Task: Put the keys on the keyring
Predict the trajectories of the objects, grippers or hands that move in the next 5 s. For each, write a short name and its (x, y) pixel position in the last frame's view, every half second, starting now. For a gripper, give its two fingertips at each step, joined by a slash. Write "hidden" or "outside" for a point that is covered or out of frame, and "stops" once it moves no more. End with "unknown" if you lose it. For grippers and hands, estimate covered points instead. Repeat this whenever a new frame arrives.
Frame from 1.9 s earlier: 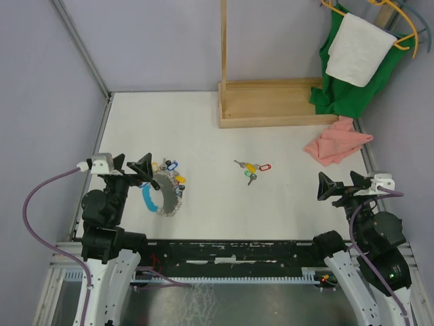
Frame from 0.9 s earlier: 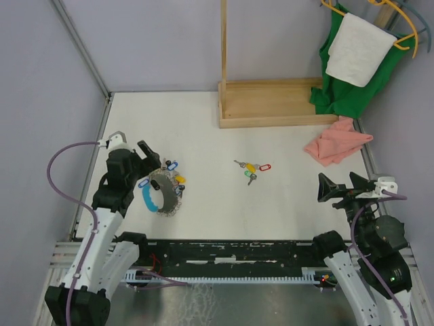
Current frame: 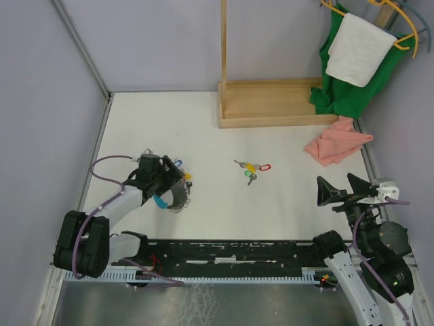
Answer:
large keyring with blue handle and tagged keys: (171, 187) (190, 183) (190, 183) (190, 183) (191, 183) (194, 185) (195, 189) stops
robot's left gripper: (170, 188)/(184, 176) (190, 184)/(203, 175) (193, 181)/(205, 180) (202, 178)/(207, 179) (207, 176)/(207, 176) (210, 175)/(210, 175) (209, 179)/(209, 179) (210, 186)/(210, 186) (207, 183)/(210, 183) (193, 192)/(198, 192) (189, 192)/(194, 192)
robot's right gripper: (318, 175)/(346, 172) (288, 172)/(311, 165) (264, 177)/(281, 171) (258, 179)/(273, 172) (253, 183)/(268, 176) (244, 190)/(257, 182) (236, 187)/(248, 176) (235, 182)/(249, 170) (231, 184)/(242, 172) (221, 195)/(224, 177) (213, 190)/(212, 178)

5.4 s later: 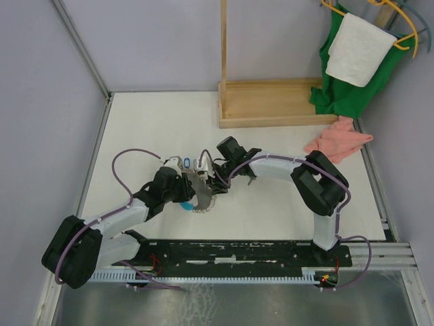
large keyring with blue handle and tagged keys: (197, 189) (196, 193) (197, 201) (200, 208) (202, 207) (203, 203) (202, 196) (202, 194) (208, 198) (216, 202) (219, 204)
robot's left gripper: (188, 192)/(194, 192) (175, 195)/(185, 191) (189, 182)/(196, 180) (186, 179)/(196, 177) (178, 207)/(184, 204) (187, 196)/(189, 195) (201, 175)/(204, 174) (174, 190)/(181, 186) (176, 196)/(182, 193) (195, 188)/(199, 186) (186, 183)/(191, 181)
robot's right gripper: (211, 194)/(210, 185) (211, 202)/(210, 192) (207, 232)/(205, 220) (211, 211)/(213, 193) (201, 189)/(207, 175) (211, 195)/(217, 186) (227, 209)/(236, 199) (215, 191)/(223, 180) (209, 191)/(215, 183) (226, 206)/(233, 199) (212, 187)/(218, 178)

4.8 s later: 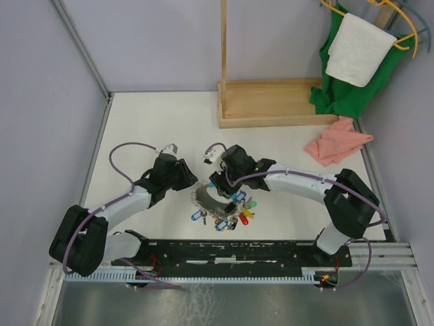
large keyring with blue handle and tagged keys: (219, 204) (219, 204) (219, 203) (219, 203) (220, 203) (222, 203) (227, 207) (231, 209) stops
robot's left gripper: (191, 181)/(196, 179) (188, 186)/(193, 184) (192, 187)/(195, 186) (194, 188)/(197, 187) (195, 188)/(198, 186) (194, 183)/(198, 182) (192, 173)/(197, 173) (196, 179)/(202, 180) (211, 172)/(218, 176) (214, 179)/(220, 181) (213, 185)/(218, 187)
robot's right gripper: (219, 194)/(226, 185) (206, 182)/(212, 175) (202, 182)/(207, 178) (202, 182)/(205, 181) (203, 183)/(204, 183) (208, 179)/(208, 179) (216, 182)/(216, 182) (219, 186)/(221, 183) (236, 187)/(245, 180) (238, 198)/(247, 190) (238, 200)/(245, 194)

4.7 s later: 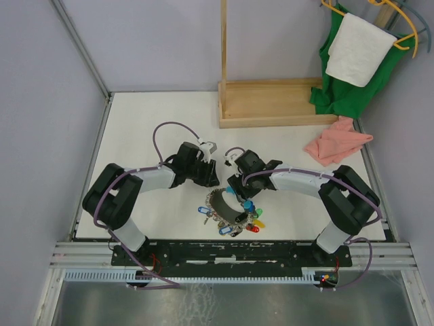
large keyring with blue handle and tagged keys: (231, 209) (232, 210) (238, 203) (244, 195) stops
robot's left gripper: (214, 182)/(219, 184) (212, 191)/(216, 192) (205, 179)/(210, 180) (213, 174)/(217, 177) (217, 178)/(220, 187) (218, 179)/(221, 186) (222, 183)/(224, 190) (224, 184)/(225, 191) (223, 186)/(225, 193) (222, 186)/(224, 192) (220, 183)/(222, 187)
robot's right gripper: (239, 200)/(248, 192) (242, 198)/(244, 196) (246, 186)/(248, 182) (246, 176)/(247, 171) (250, 172)/(250, 168) (250, 174)/(249, 169) stops

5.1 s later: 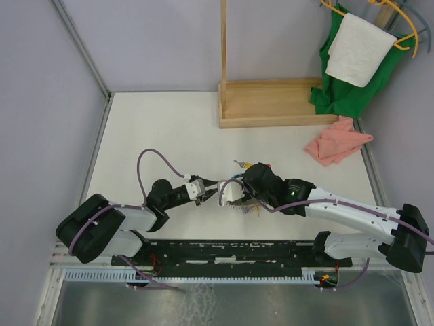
large keyring with blue handle and tagged keys: (244, 193) (243, 192) (243, 192) (242, 194) (239, 198) (240, 202) (241, 203) (242, 204) (242, 203) (243, 201) (244, 199)
robot's right gripper: (249, 176)/(248, 172) (248, 175)/(248, 171) (248, 176)/(248, 171) (249, 176)/(249, 171) (245, 184)/(246, 180) (241, 189)/(246, 181) (230, 185)/(233, 177) (222, 189)/(223, 184) (220, 186)/(220, 185) (222, 183)/(222, 183) (228, 180)/(228, 180)

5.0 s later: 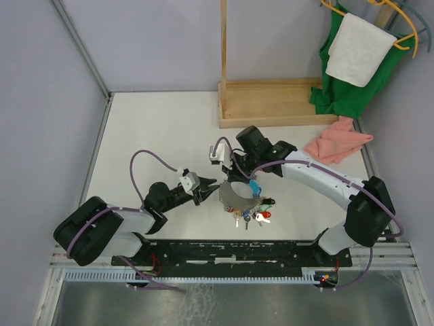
large keyring with blue handle and tagged keys: (244, 199) (242, 198) (240, 197) (238, 196) (236, 197) stops

